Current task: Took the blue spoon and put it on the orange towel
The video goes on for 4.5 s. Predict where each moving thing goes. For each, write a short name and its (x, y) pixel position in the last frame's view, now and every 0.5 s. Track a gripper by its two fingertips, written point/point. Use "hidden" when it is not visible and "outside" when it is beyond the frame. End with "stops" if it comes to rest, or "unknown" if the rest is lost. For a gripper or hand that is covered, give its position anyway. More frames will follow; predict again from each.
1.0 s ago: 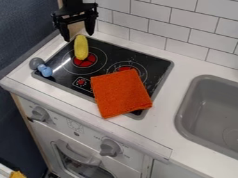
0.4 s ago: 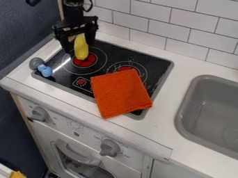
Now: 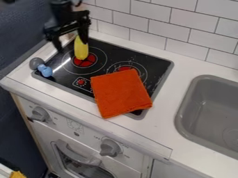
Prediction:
blue spoon with gray bowl: (41, 67) (41, 67) (41, 67) (43, 66) (52, 57) (80, 41) (132, 45) (130, 66) (130, 76) (129, 86)
black robot gripper: (61, 51)/(85, 44) (43, 72)/(66, 60) (38, 80)/(60, 69) (43, 79)/(56, 74) (50, 70)/(64, 65) (77, 54)/(92, 50) (125, 56)/(141, 55) (122, 79)/(139, 79) (117, 89)/(139, 89) (113, 99)/(139, 99)

